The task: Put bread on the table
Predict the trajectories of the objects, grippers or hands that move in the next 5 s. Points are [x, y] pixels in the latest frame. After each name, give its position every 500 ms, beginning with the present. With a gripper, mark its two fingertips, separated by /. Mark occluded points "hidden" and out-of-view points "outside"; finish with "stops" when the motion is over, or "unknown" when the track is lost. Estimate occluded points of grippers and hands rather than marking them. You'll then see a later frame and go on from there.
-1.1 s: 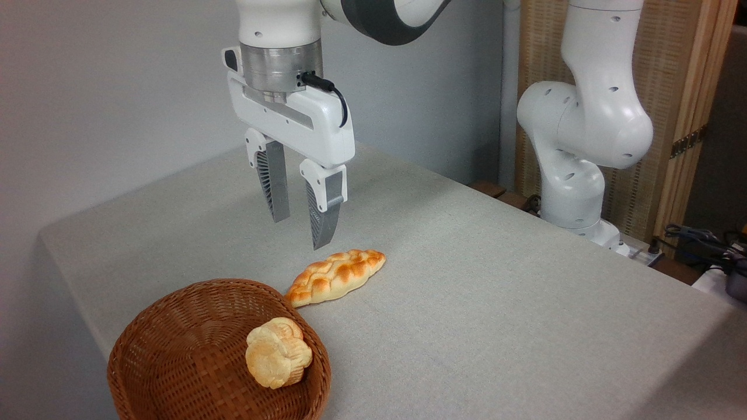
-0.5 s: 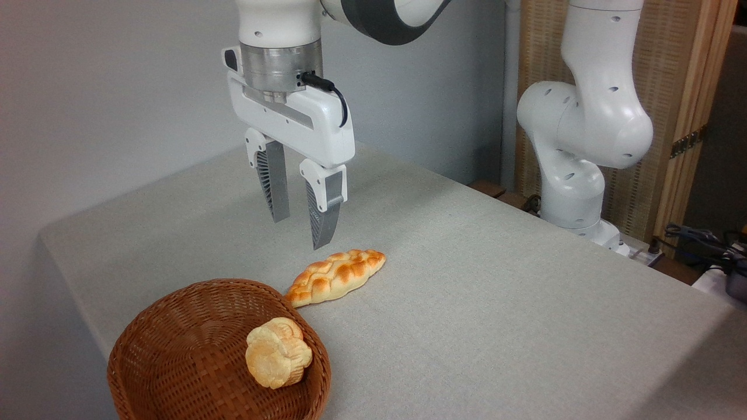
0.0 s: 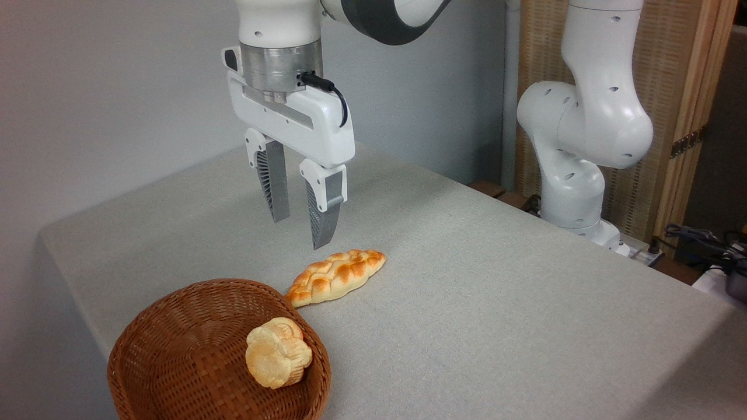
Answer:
round muffin-shaped bread: [279, 352] [279, 352] [279, 352] [279, 352] [279, 352] [274, 352] [269, 345] [266, 343] [288, 327] [316, 307] [344, 287]
robot gripper: [281, 219]/[321, 246] [281, 220]/[321, 247] [276, 225]/[316, 253] [258, 246]/[296, 277] [262, 306]/[306, 337] [255, 331]/[298, 365] [250, 336]/[286, 369] [251, 342]/[273, 361] [274, 326]/[294, 344] [301, 305]/[323, 324] [328, 284]/[353, 304]

